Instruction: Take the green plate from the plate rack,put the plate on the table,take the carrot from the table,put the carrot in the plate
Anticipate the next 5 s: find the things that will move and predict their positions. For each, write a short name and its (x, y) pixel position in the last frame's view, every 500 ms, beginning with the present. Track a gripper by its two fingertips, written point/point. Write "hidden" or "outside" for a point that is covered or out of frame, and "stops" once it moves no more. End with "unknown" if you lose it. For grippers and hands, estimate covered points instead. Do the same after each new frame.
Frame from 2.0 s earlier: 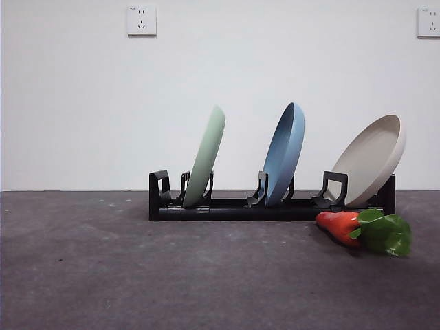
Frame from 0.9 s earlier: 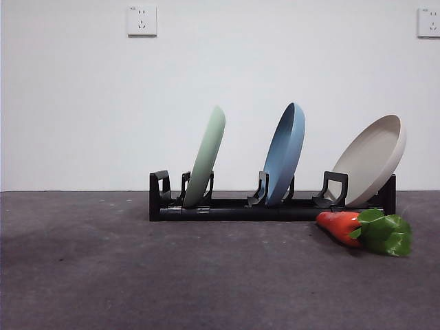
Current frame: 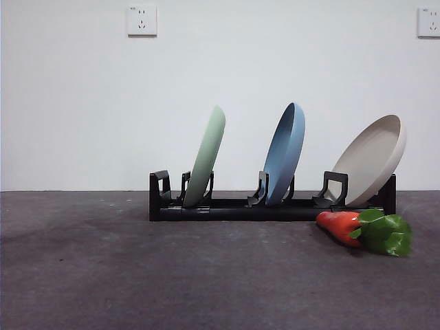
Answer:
green plate: (205, 157) (205, 157) (205, 157) (205, 157) (204, 156) (206, 146) (211, 73) (188, 98) (202, 181) (220, 243) (225, 250)
left gripper: outside (163, 19)/(197, 2) (191, 98)/(230, 76) (199, 125)/(234, 110) (214, 124)/(224, 126) (214, 113)/(224, 114) (218, 28)/(226, 30) (209, 85)/(213, 82) (221, 194)/(222, 187) (235, 273)/(231, 251) (254, 307)/(242, 258)

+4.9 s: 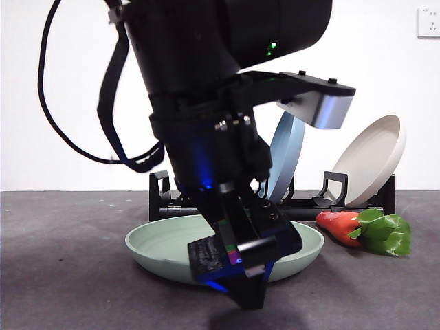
orange carrot with green leaves: (364, 232) (364, 232) (364, 232) (365, 231) (310, 159) (251, 211) (235, 242) stops
right gripper: outside outside (322, 201)/(387, 203) (332, 238)/(373, 226) (282, 168)/(321, 155) (221, 228)/(262, 210) (195, 261)/(251, 239) (221, 133)/(291, 141) outside outside outside

